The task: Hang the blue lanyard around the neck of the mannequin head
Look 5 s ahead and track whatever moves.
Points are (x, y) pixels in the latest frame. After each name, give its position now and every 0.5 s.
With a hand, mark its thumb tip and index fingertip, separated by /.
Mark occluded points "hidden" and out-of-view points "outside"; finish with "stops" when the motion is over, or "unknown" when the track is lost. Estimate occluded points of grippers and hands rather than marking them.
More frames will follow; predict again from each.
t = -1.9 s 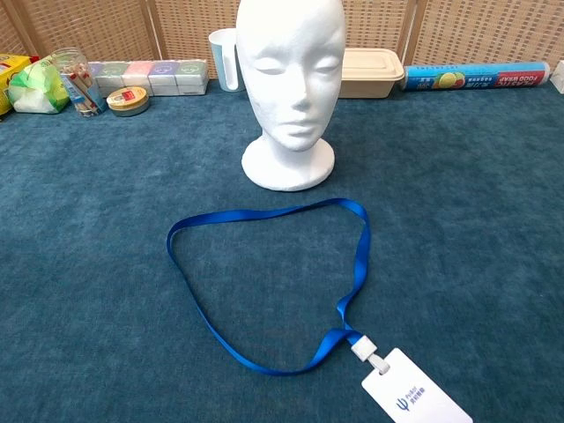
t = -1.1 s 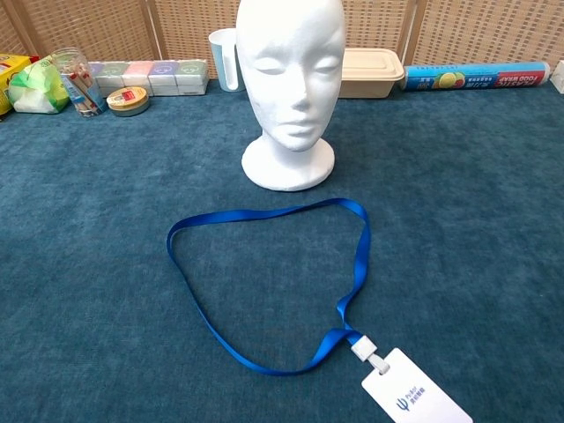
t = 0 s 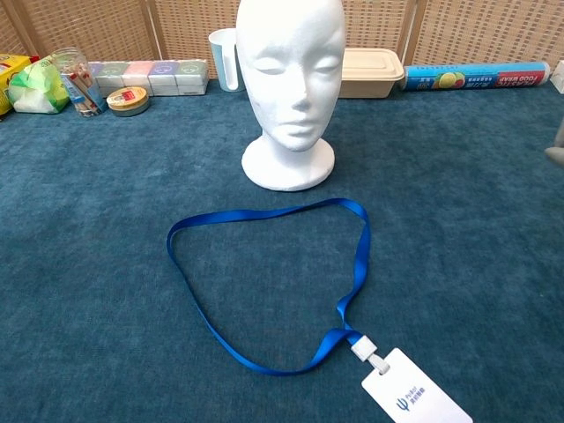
right robot hand: (546, 152)/(558, 145) (461, 174)/(476, 167) (417, 184)/(434, 177) (377, 198)/(396, 188) (360, 207)/(383, 195) (349, 214)/(373, 202) (349, 215)/(372, 202) (353, 223)/(372, 202) (372, 224)/(376, 198) (363, 222)/(368, 202) (360, 224)/(362, 208)

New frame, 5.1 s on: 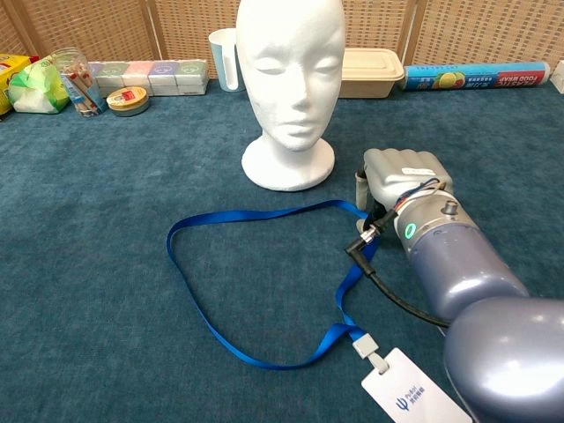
left robot hand: outside outside outside outside outside (69, 191)/(63, 168) (114, 195)/(108, 178) (166, 214)/(159, 200) (185, 228)/(177, 216) (189, 226)/(178, 220) (188, 226)/(176, 222)
right robot hand: (360, 224)/(361, 209) (360, 224)/(362, 211) (364, 219)/(367, 211) (361, 216)/(363, 209) (358, 211)/(360, 205) (355, 208)/(356, 202) (354, 208)/(356, 203) (357, 212)/(359, 206) (362, 215)/(362, 210) (363, 218)/(364, 213) (365, 219)/(365, 214)

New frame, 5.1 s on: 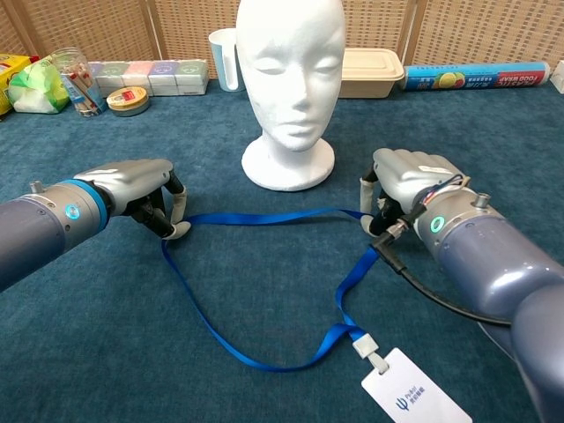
blue lanyard with white badge: (327, 315) (326, 303) (324, 269) (316, 142) (317, 93) (309, 70) (300, 68) (296, 63) (296, 63) (297, 67) (298, 72)
left robot hand: (188, 226)/(175, 222) (177, 195)/(164, 193) (169, 144)/(155, 143) (162, 8)/(147, 5) outside outside outside outside outside outside outside
right robot hand: (365, 219)/(366, 214) (378, 191)/(380, 185) (399, 133)/(402, 126) (418, 17)/(421, 8) outside outside outside outside outside outside outside

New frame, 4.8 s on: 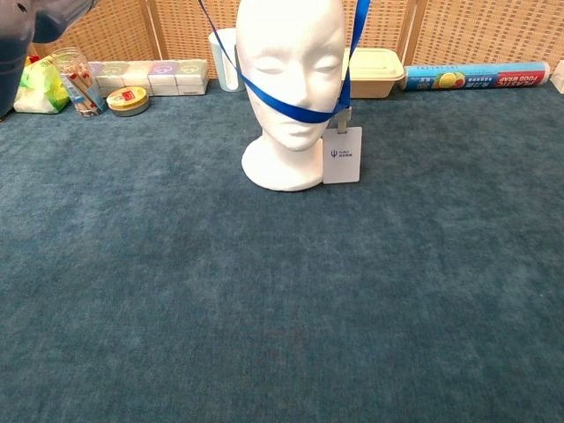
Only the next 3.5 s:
blue lanyard with white badge: (298, 70) (299, 75) (300, 161) stops
left robot hand: outside outside (219, 7)/(167, 14) (185, 9)/(135, 12) (76, 48)/(57, 36) outside outside outside

